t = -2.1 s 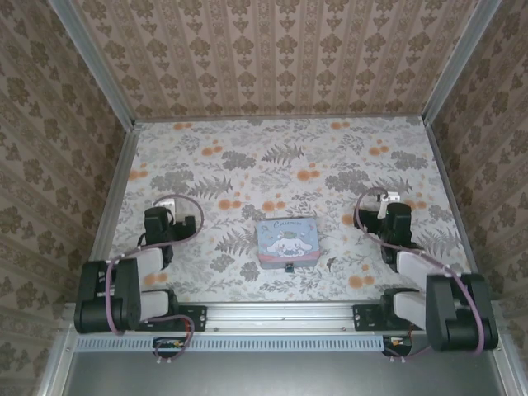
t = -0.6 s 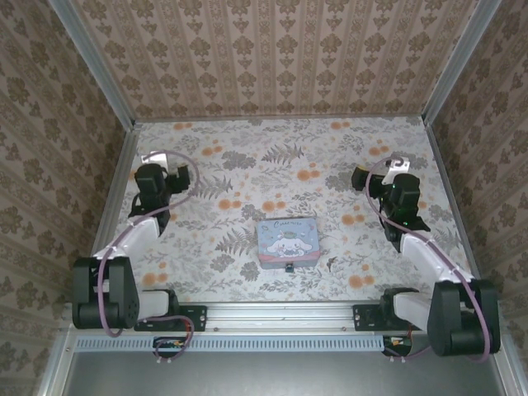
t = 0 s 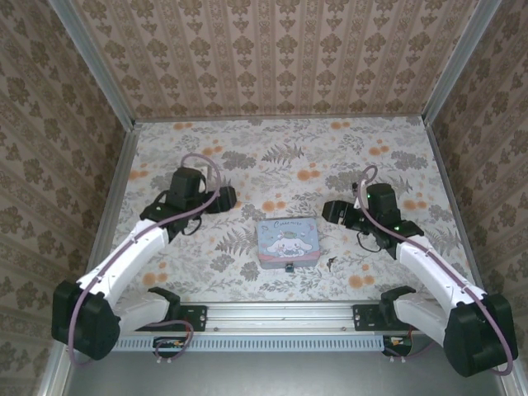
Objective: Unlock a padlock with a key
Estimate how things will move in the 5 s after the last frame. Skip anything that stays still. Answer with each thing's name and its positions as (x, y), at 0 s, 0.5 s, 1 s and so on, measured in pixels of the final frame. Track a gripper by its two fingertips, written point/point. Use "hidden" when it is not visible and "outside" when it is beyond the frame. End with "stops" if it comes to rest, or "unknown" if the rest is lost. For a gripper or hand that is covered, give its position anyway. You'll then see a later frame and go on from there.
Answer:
blue cartoon tin box: (288, 243) (288, 243) (280, 223) (273, 204) (275, 202) stops
small padlock: (290, 268) (290, 268) (280, 247) (271, 226) (274, 225) stops
robot's left gripper: (205, 194)/(230, 191) (242, 236)/(264, 234) (256, 229)/(271, 225) (249, 195)/(263, 189) (244, 196)/(261, 188) (226, 190)/(245, 181) (246, 207)/(267, 203) (252, 207)/(273, 203) (252, 207)/(273, 204) (252, 208)/(273, 204) (241, 210)/(264, 206)
robot's right gripper: (325, 206)/(342, 210) (311, 236)/(326, 238) (306, 232)/(313, 233) (294, 199)/(301, 202) (300, 193)/(314, 199) (329, 226)/(345, 229) (331, 251)/(345, 253) (327, 258)/(341, 261) (327, 259)/(338, 260) (327, 255)/(328, 255) (312, 247)/(313, 247)

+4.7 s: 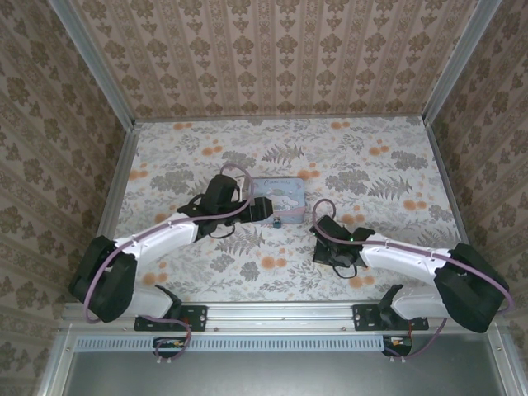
small metal key: hidden hidden hidden (272, 191) (272, 189) (272, 188) (272, 187) (270, 184) (269, 182) (267, 183) (265, 183)
robot's left gripper: (250, 208)/(271, 204) (244, 212)/(265, 204) (259, 201)/(266, 184) (273, 189)/(271, 173) (273, 184)/(270, 170) (272, 181)/(270, 175) (271, 180)/(270, 178) (269, 179)/(269, 179) (267, 168)/(267, 168) (268, 173)/(268, 173) (264, 169)/(264, 169)
robot's right gripper: (323, 253)/(324, 253) (304, 237)/(305, 237) (283, 199)/(284, 199) (272, 181)/(273, 182) (277, 183)/(278, 183) (278, 185)/(279, 185) (278, 184)/(279, 184) (283, 183)/(297, 193) (301, 174)/(316, 182) (275, 176)/(278, 176) (268, 180)/(271, 179)

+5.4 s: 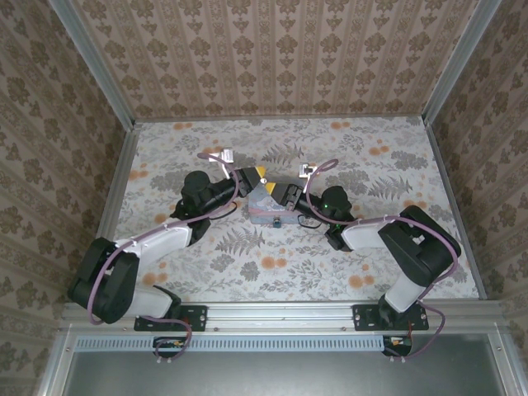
small metal key: (264, 181) (264, 181) (264, 181) (263, 179) (263, 178) (264, 178) (267, 182) (280, 195) (286, 200) (286, 197) (287, 195)
robot's left gripper: (264, 166)/(264, 166) (263, 166)/(263, 166) (264, 166)/(264, 166) (264, 166)/(264, 166) (264, 166)/(264, 166) (265, 166)/(265, 166) (239, 160)/(244, 155) (247, 201)/(264, 202) (261, 234)/(282, 241) (268, 226)/(287, 233) (276, 217)/(293, 223)
robot's right gripper: (268, 182)/(270, 181) (271, 178)/(273, 177) (270, 174)/(272, 174) (265, 178)/(267, 177) (264, 178)/(266, 177) (264, 177)/(264, 177) (271, 181)/(271, 181) (287, 192)/(287, 193) (289, 200)/(289, 200) (290, 192)/(290, 193) (291, 192)/(292, 192)

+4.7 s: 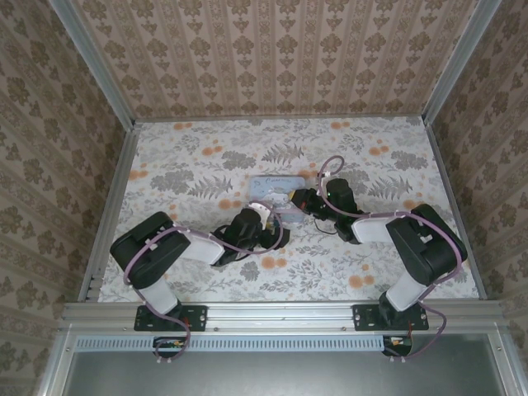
blue cartoon tin box: (277, 199) (281, 195) (283, 194) (285, 192) (286, 193) (287, 193) (288, 193) (290, 194) (289, 195) (295, 198) (295, 198)
small padlock: (277, 221) (277, 216) (278, 213) (279, 211) (280, 212) (281, 212) (282, 212) (285, 213) stops
small metal key: (286, 196) (287, 194) (288, 194) (288, 194) (289, 194) (289, 194) (290, 194) (294, 194) (312, 228) (309, 236) (302, 232)
robot's left gripper: (271, 222)/(289, 228) (279, 215)/(296, 220) (280, 212)/(295, 215) (283, 213)/(296, 215) (286, 215)/(298, 216) (287, 213)/(296, 213) (287, 215)/(292, 215) (288, 215)/(290, 215) (289, 218)/(290, 217) stops
robot's right gripper: (291, 193)/(291, 193) (292, 192)/(292, 192) (292, 191)/(292, 191) (292, 191)/(293, 191) (292, 191)/(293, 192) (293, 192)/(293, 192) (293, 192)/(293, 192) (298, 192)/(298, 193) (316, 225)/(317, 226) (316, 236)/(316, 236) (302, 234)/(302, 235)

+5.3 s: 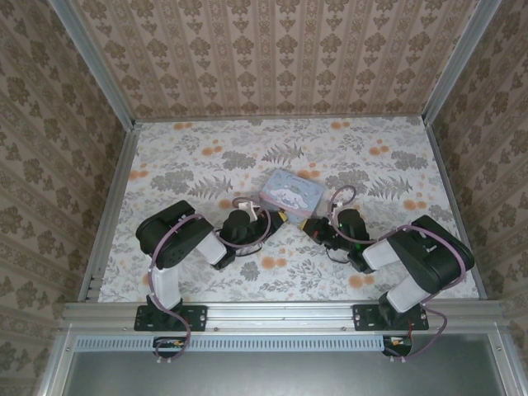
blue cartoon tin box: (292, 197) (284, 195) (284, 194) (284, 193) (284, 192) (284, 192) (284, 191) (283, 190) (283, 188) stops
small padlock: (282, 213) (279, 211) (279, 211) (279, 210) (279, 209) (279, 209) (279, 209) (278, 208) (277, 205) (276, 201) (274, 200)
small metal key: (295, 224) (293, 228) (289, 227) (287, 225) (286, 221) (284, 217) (284, 216) (283, 215) (282, 213) (280, 208) (279, 206)
robot's left gripper: (286, 216)/(286, 215) (283, 213)/(283, 213) (283, 213)/(283, 212) (282, 212)/(283, 211) (283, 211)/(283, 211) (282, 211)/(283, 210) (282, 211)/(283, 210) (283, 210)/(283, 209) (282, 207)/(282, 206) (280, 204)/(281, 203) (278, 203)/(279, 202)
robot's right gripper: (302, 222)/(302, 223) (295, 226)/(295, 227) (291, 231)/(291, 231) (290, 223)/(290, 224) (287, 219)/(287, 219) (288, 218)/(288, 219) (288, 218)/(288, 218) (288, 217)/(288, 217) (287, 213)/(287, 213) (286, 209)/(286, 209) (285, 207)/(285, 207)

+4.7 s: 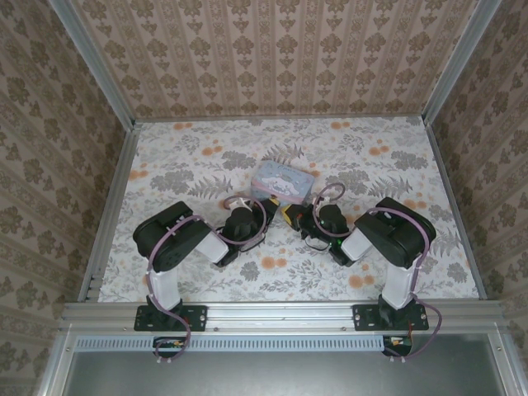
small metal key: (279, 206) (280, 206) (279, 201) (280, 205) (277, 206) (279, 210) (279, 218) hidden hidden hidden hidden
robot's left gripper: (278, 202)/(279, 201) (278, 202)/(278, 201) (278, 198)/(278, 197) (280, 204)/(281, 203) (277, 204)/(277, 203) (278, 205)/(279, 204) (279, 214)/(280, 213) stops
robot's right gripper: (284, 206)/(284, 207) (283, 207)/(283, 207) (283, 201)/(283, 202) (283, 205)/(283, 205) (279, 204)/(280, 206) (282, 206)/(286, 216) (288, 216)/(297, 221) (291, 235)/(304, 229) (287, 236)/(300, 225) (279, 229)/(289, 219) (280, 222)/(288, 215)

